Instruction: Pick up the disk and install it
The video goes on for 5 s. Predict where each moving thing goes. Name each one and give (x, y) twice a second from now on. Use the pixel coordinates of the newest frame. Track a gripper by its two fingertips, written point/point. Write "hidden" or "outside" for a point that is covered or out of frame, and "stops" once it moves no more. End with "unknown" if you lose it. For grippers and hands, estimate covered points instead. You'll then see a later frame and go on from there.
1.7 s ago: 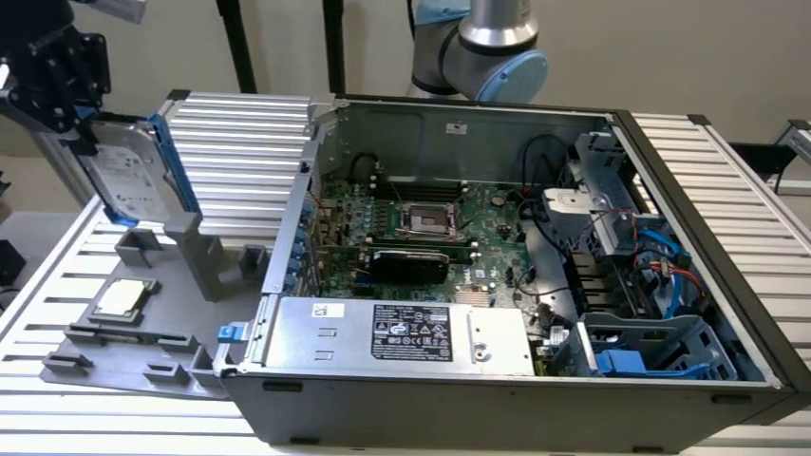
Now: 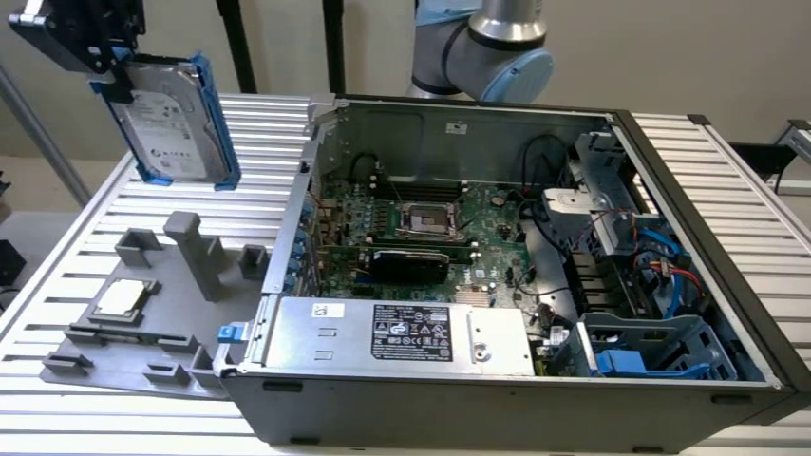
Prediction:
hard disk in blue caddy: (170, 122) (187, 108) (203, 94) (223, 90) (244, 89) (264, 89) (285, 88) (308, 91) (331, 96) (355, 101) (376, 108)
gripper: (135, 92)/(124, 105) (152, 77)/(141, 89) (169, 62)/(159, 75) (189, 55)/(179, 68) (210, 52)/(201, 65) (232, 51)/(224, 64) (255, 51)/(247, 64) (277, 53)/(271, 67) (298, 58)/(292, 71) (320, 62)/(315, 76) (344, 67)/(340, 82)

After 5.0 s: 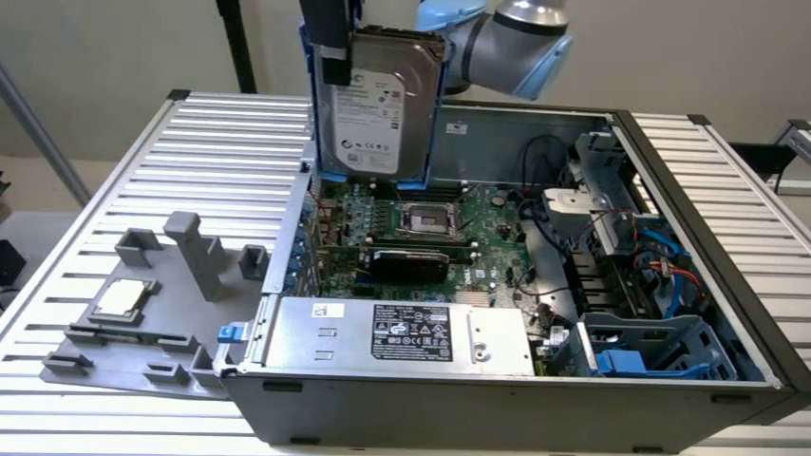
hard disk in blue caddy: (376, 108) (394, 116) (415, 124) (437, 133) (464, 140) (493, 147) (523, 153) (554, 161) (582, 170) (610, 184) (638, 198)
gripper: (344, 67)/(340, 82) (361, 75)/(357, 90) (380, 84)/(377, 100) (401, 94)/(400, 110) (427, 99)/(426, 116) (455, 105)/(456, 122) (484, 110)/(486, 128) (514, 118)/(518, 136) (543, 127)/(548, 145) (568, 139)/(574, 159) (593, 152)/(601, 174)

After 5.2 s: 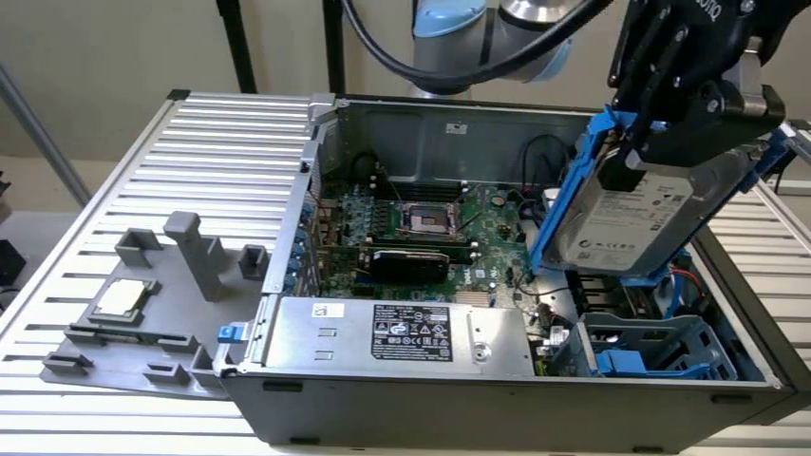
hard disk in blue caddy: (649, 204) (667, 218) (685, 231) (703, 245) (721, 258) (722, 259) (723, 261) (724, 261) (721, 261) (712, 264) (705, 268)
gripper: (604, 158)/(612, 180) (631, 173)/(641, 197) (659, 190)/(671, 215) (684, 198)/(698, 224) (707, 205)/(722, 231) (713, 209)/(728, 236) (713, 209)/(728, 236) (713, 209)/(728, 236) (711, 209)/(727, 236) (699, 211)/(714, 238) (693, 216)/(708, 243)

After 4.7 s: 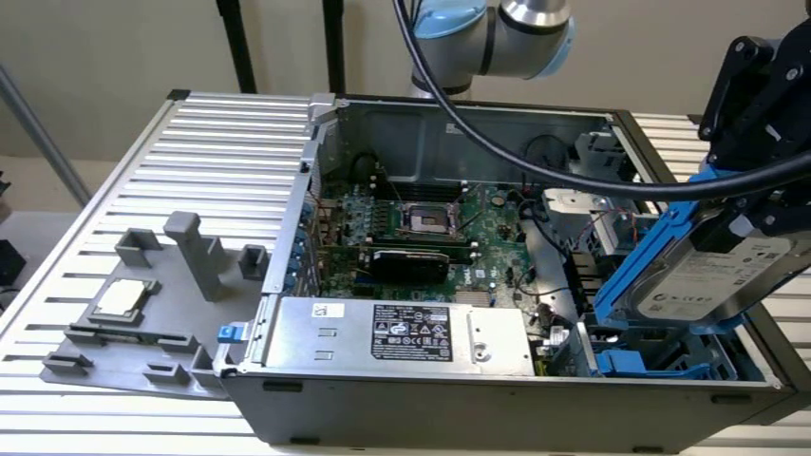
hard disk in blue caddy: (708, 265) (703, 270) (699, 275) (696, 281) (696, 285) (696, 288) (694, 290) (692, 292) (689, 294) (685, 297) (682, 301)
gripper: (696, 213)/(711, 240) (691, 219)/(706, 246) (685, 228)/(699, 255) (685, 232)/(700, 259) (687, 237)/(702, 264) (687, 239)/(703, 267) (686, 242)/(701, 270) (683, 245)/(698, 272) (680, 246)/(695, 273) (677, 247)/(691, 274) (673, 251)/(687, 277)

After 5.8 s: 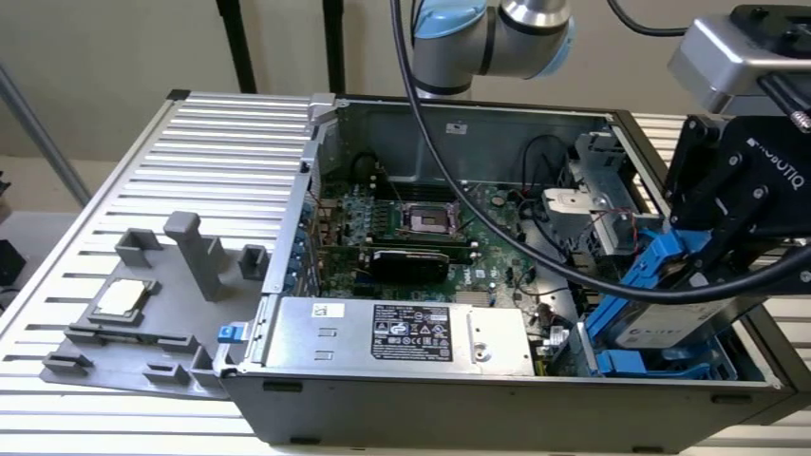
hard disk in blue caddy: (675, 307) (670, 311) (666, 315) (663, 316) (651, 333) (635, 353) stops
gripper: (664, 261)/(678, 287) (659, 266)/(672, 293) (656, 270)/(669, 296) (655, 271)/(668, 297) (654, 272)/(668, 298) (653, 269)/(669, 301) (654, 268)/(672, 303) (665, 267)/(684, 303) stops

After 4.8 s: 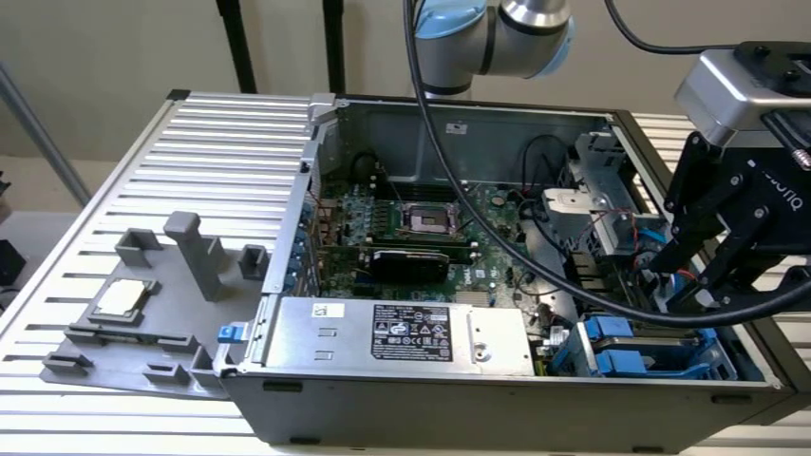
gripper: (665, 267)/(684, 303) (679, 270)/(698, 306) (685, 277)/(705, 312) (685, 283)/(704, 317) (677, 282)/(694, 314) (673, 284)/(682, 300) (670, 285)/(675, 294) (662, 276)/(676, 301) (646, 268)/(668, 308) (650, 282)/(673, 325) (657, 295)/(680, 340)

